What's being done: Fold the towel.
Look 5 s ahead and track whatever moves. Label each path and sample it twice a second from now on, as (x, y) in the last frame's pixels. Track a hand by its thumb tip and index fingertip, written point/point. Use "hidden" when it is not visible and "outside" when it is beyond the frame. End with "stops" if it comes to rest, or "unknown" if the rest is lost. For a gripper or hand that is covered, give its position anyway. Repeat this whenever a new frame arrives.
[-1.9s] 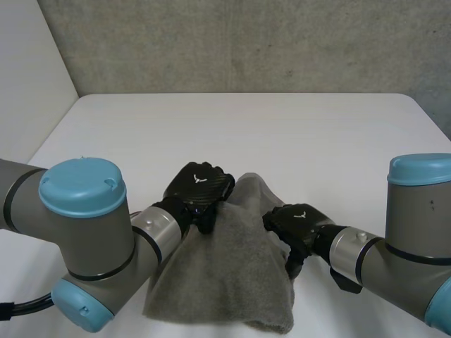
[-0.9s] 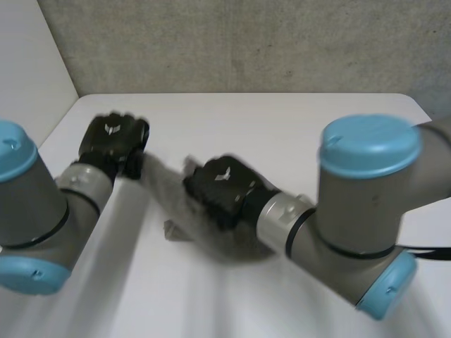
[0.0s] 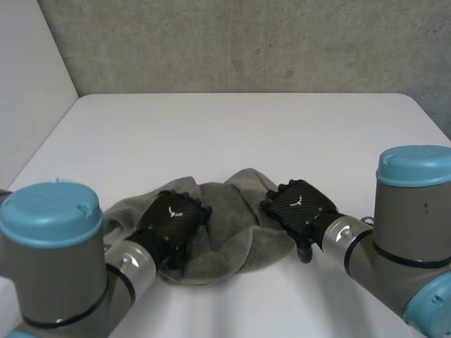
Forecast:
grey towel: (204, 227) (202, 220) (222, 101) (226, 182) (233, 194) stops
left hand: (174, 271)/(209, 215) (179, 263)/(198, 230) (146, 84)/(155, 56) (149, 242)/(172, 197) (142, 248)/(168, 189) (142, 250)/(167, 205) stops
right hand: (305, 259)/(264, 208) (292, 236)/(268, 209) (318, 53)/(304, 37) (303, 214)/(274, 183) (323, 228)/(295, 182) (343, 210)/(315, 169) (343, 212)/(313, 177) (342, 213)/(312, 179) (341, 212)/(311, 176) (337, 207)/(308, 174) (333, 203)/(306, 171)

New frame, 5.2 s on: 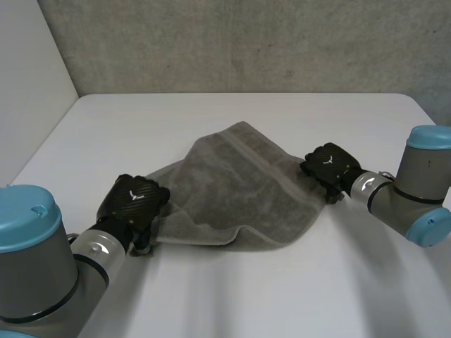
right hand: (331, 201)/(304, 170) (329, 192)/(306, 162) (330, 195)/(306, 166) (334, 205)/(304, 178) (337, 211)/(304, 182) (338, 208)/(305, 176) (337, 208)/(303, 176) (335, 210)/(302, 176) (332, 205)/(303, 170) (326, 199)/(300, 170) (330, 189)/(308, 166)

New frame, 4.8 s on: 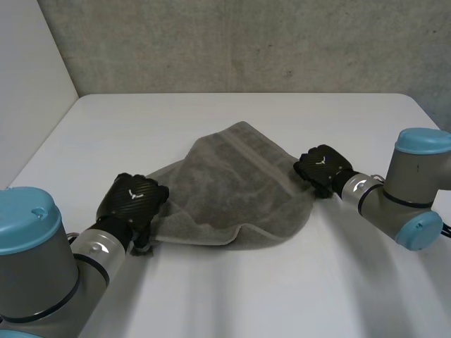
grey towel: (232, 192) (237, 189) (242, 186) (246, 184) (243, 191) (240, 197) (238, 151) (229, 150) (234, 182) (237, 207) (240, 203)
left hand: (141, 249)/(165, 203) (141, 236)/(160, 197) (141, 224)/(155, 191) (138, 214)/(149, 186) (123, 208)/(135, 181) (107, 202)/(122, 177) (94, 148)/(108, 123) (113, 176)/(123, 152) (61, 187)/(77, 151) (115, 192)/(128, 171) (115, 188)/(130, 151)
right hand: (322, 196)/(300, 172) (341, 179)/(320, 156) (360, 162)/(341, 141) (377, 150)/(359, 130) (388, 160)/(366, 140) (399, 170)/(373, 150) (399, 124)/(375, 100) (362, 161)/(333, 134) (433, 180)/(399, 146) (371, 195)/(348, 177) (371, 175)/(348, 135)

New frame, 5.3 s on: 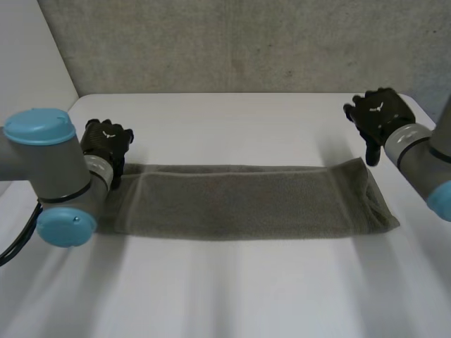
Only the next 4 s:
grey towel: (242, 201) (242, 201) (257, 201) (271, 202) (261, 206) (239, 207) (241, 210) (242, 211) (244, 213)
left hand: (115, 187)/(130, 139) (121, 208)/(137, 152) (121, 208)/(137, 152) (121, 208)/(137, 151) (120, 194)/(134, 135) (125, 189)/(139, 130) (132, 188)/(146, 126) (139, 183)/(150, 118) (145, 177)/(154, 110)
right hand: (371, 163)/(347, 111) (376, 225)/(350, 195) (404, 213)/(382, 186) (433, 201)/(414, 176) (307, 200)/(287, 172) (260, 207)/(232, 158) (274, 212)/(248, 159) (243, 228)/(225, 189) (211, 244)/(202, 220)

